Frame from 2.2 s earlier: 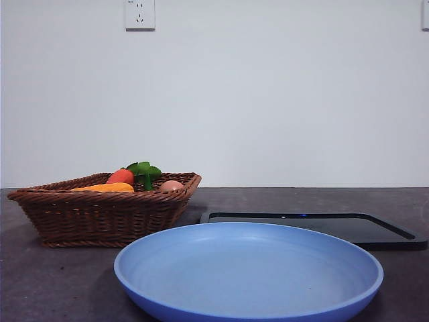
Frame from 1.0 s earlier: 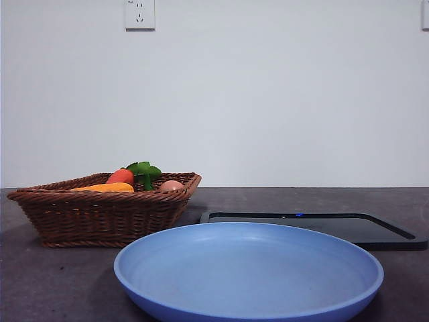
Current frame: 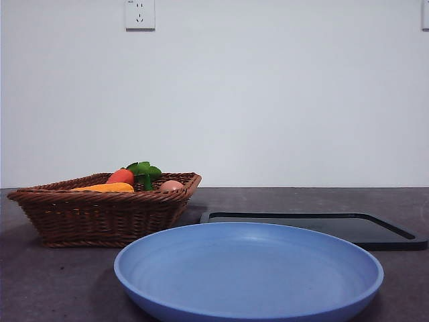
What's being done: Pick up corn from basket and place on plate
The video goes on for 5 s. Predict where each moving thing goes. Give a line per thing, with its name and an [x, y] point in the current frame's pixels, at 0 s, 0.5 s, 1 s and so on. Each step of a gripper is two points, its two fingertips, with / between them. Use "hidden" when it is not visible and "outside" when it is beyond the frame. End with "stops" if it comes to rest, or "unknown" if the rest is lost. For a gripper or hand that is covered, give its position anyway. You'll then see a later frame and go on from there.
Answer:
blue plate: [249, 275] [249, 275] [249, 275] [248, 275] [251, 276] [270, 217] [289, 115] [297, 90] [302, 101] [280, 146] [259, 165]
orange-yellow corn cob: [101, 195] [101, 195] [101, 195] [101, 195] [101, 195] [101, 195] [101, 195] [101, 195] [104, 171] [148, 94] [222, 115]
left gripper: outside outside outside outside outside outside [60, 149]/[103, 141] [82, 196]/[115, 201] [89, 174]/[118, 181] [135, 93]/[170, 96] [208, 118]/[248, 116]
right gripper: outside outside [342, 170]/[373, 193] [334, 207]/[355, 222] [327, 252]/[335, 257] [340, 195]/[347, 200] [358, 104]/[365, 109] [369, 82]/[375, 87] [373, 88]/[380, 93] [350, 132]/[356, 136] [330, 156]/[335, 159]

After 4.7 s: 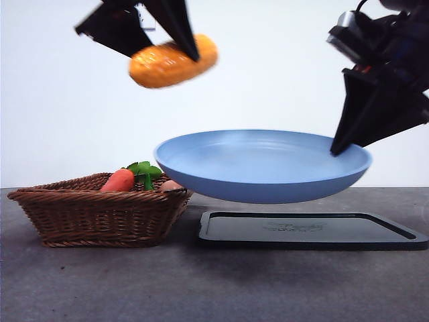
blue plate: [263, 166] [257, 165] [257, 165] [275, 168] [304, 184] [299, 213] stops
orange-yellow corn cob: [174, 62] [243, 138] [259, 150] [285, 161] [309, 182] [302, 210] stops
left gripper: [159, 63]/[197, 60] [228, 140]/[269, 139] [227, 118]/[277, 102] [227, 85]/[282, 56] [228, 49]/[281, 14] [227, 49]/[281, 13] [224, 52]/[277, 16] [230, 48]/[268, 23] [245, 38]/[250, 34] [249, 20]/[254, 16] outside
right gripper: [334, 154]/[339, 158] [328, 157]/[334, 160] [328, 157]/[334, 160] [343, 160]/[349, 163] [365, 180]/[370, 183] [353, 207]/[365, 214] [355, 174]/[378, 187] [395, 61]/[415, 79] [401, 47]/[406, 51] stops

